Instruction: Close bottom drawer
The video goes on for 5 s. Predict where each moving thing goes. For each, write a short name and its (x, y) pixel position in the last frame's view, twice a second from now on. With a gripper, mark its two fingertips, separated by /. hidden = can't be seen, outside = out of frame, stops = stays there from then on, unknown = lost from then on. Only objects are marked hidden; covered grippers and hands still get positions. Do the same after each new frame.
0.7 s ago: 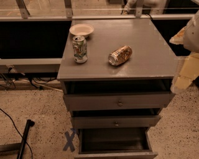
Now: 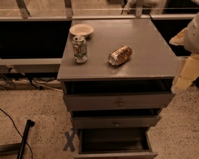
robot gripper: (170, 42)/(174, 92) (163, 71)/(166, 118) (157, 100)/(158, 143) (160, 102)/(160, 146) (146, 108)/(146, 149) (134, 116)/(134, 153) (131, 122)/(132, 157) (127, 129)/(129, 158) (124, 135)/(126, 158) (124, 141)/(126, 158) (126, 149)/(127, 157)

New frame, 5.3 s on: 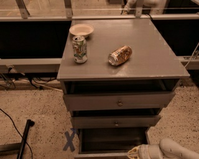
gray wooden drawer: (115, 144) (115, 144) (115, 144) (115, 144) (115, 144) (115, 144) (115, 144) (115, 142) (114, 139) (114, 136) (113, 134)
robot gripper: (128, 152)/(128, 156) (127, 154)/(127, 157) (126, 157)/(126, 158) (127, 158)/(127, 158) (128, 158)/(128, 158) (128, 158)/(128, 158) (127, 158)/(127, 158) (127, 155)/(127, 157) (128, 148)/(128, 150) (128, 142)/(128, 143) (126, 135)/(126, 137)

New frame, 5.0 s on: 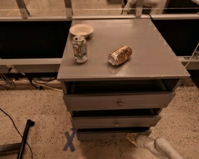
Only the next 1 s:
robot gripper: (126, 135)/(126, 137) (125, 134)/(125, 136) (123, 137)/(123, 139)

